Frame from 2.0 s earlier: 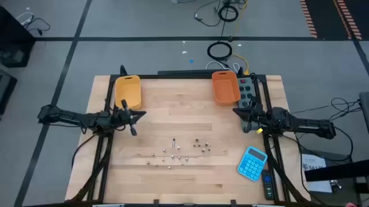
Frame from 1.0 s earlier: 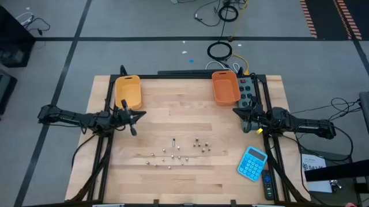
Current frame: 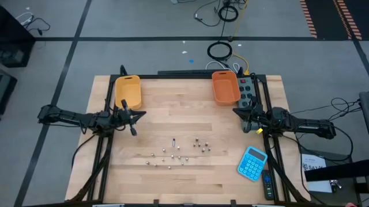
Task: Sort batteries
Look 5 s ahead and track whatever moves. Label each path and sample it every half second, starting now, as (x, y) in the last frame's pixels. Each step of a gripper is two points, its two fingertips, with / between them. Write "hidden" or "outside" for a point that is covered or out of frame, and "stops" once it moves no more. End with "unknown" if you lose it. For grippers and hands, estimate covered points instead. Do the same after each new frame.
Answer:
robot's right gripper: (233, 109)/(233, 109) (233, 109)/(233, 109) (233, 109)/(233, 109) (233, 108)/(233, 108) (233, 108)/(233, 108) (233, 108)/(233, 108) (234, 105)/(234, 105) (230, 110)/(230, 110) (227, 114)/(227, 113) (225, 120)/(225, 120) (219, 126)/(219, 126)

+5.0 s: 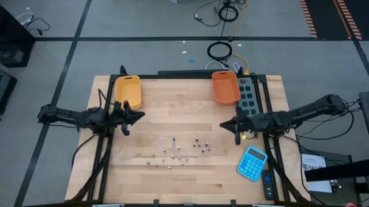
robot's left gripper: (145, 114)/(145, 114) (151, 123)/(150, 124) (157, 138)/(157, 145) (151, 153)/(152, 159) (142, 163)/(145, 168) (140, 162)/(145, 168) (143, 160)/(148, 167) (145, 158)/(151, 163) (146, 159)/(150, 163) (148, 161)/(149, 163) (142, 155)/(143, 157)
robot's right gripper: (219, 126)/(219, 126) (209, 145)/(209, 140) (212, 147)/(214, 140) (215, 138)/(218, 132) (217, 136)/(220, 130) (217, 132)/(221, 126) stops

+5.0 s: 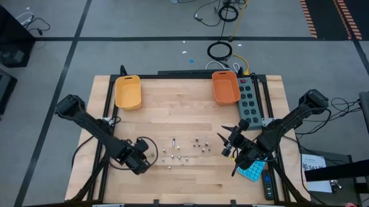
silver battery: hidden hidden hidden hidden hidden (135, 95) (133, 100) (131, 103) (128, 106) stops
robot's left gripper: (142, 155)/(143, 157) (140, 119)/(142, 120) (133, 96)/(135, 97) (131, 98)/(133, 99) (135, 95)/(141, 100) (147, 118)/(150, 124) (151, 143)/(152, 150) (152, 150)/(152, 159) (152, 150)/(153, 159) (154, 150)/(154, 157) (152, 146)/(152, 148)
robot's right gripper: (218, 132)/(221, 126) (218, 131)/(222, 125) (217, 134)/(221, 128) (216, 136)/(219, 130) (216, 138)/(219, 131) (215, 139)/(219, 132) (213, 145)/(216, 139) stops

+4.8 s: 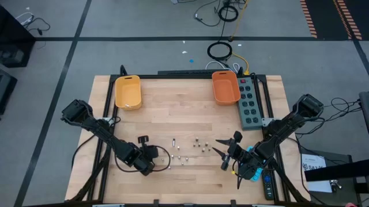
robot's left gripper: (154, 152)/(154, 154) (149, 126)/(150, 128) (137, 101)/(139, 102) (132, 96)/(134, 99) (137, 95)/(141, 99) (154, 107)/(157, 112) (157, 120)/(159, 126) (157, 122)/(158, 128) stops
robot's right gripper: (213, 147)/(216, 140) (213, 147)/(216, 140) (213, 147)/(216, 140) (213, 147)/(216, 141) (212, 149)/(215, 142) (210, 153)/(212, 146) (208, 151)/(211, 145) (207, 150)/(210, 144) (207, 151)/(210, 145) stops

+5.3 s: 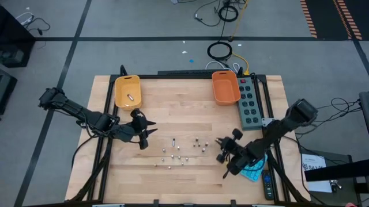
black and copper battery: (217, 141) hidden hidden (224, 94) (224, 94) (224, 94) (224, 94) (224, 94) (224, 94) hidden hidden
robot's left gripper: (156, 123)/(158, 129) (156, 120)/(158, 125) (158, 121)/(160, 127) (159, 122)/(161, 128) (162, 122)/(164, 128) (163, 125)/(165, 130) (163, 125)/(165, 130) (163, 125)/(165, 130) (162, 125)/(164, 130) (163, 126)/(165, 132) (164, 133)/(165, 139)
robot's right gripper: (216, 139)/(216, 138) (223, 111)/(223, 110) (223, 92)/(224, 91) (218, 97)/(222, 93) (212, 134)/(213, 130) (207, 147)/(209, 139) (204, 146)/(206, 138) (205, 140)/(205, 139) (211, 115)/(211, 114) (218, 95)/(221, 91) (210, 112)/(212, 106)

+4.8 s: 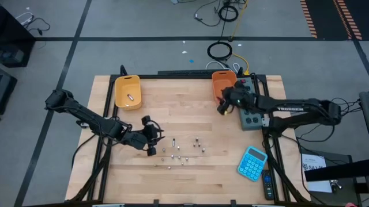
black and copper battery: (203, 150) (203, 150) (203, 150) (203, 150) (203, 150) hidden hidden hidden hidden (223, 97) (223, 97)
robot's right gripper: (216, 97)/(220, 91) (207, 135)/(209, 129) (201, 152)/(203, 145) (201, 151)/(204, 144) (200, 151)/(202, 146) (206, 142)/(207, 141) (221, 116)/(221, 115) (226, 95)/(228, 94) (220, 97)/(223, 93) (202, 139)/(203, 133) (198, 146)/(200, 138)

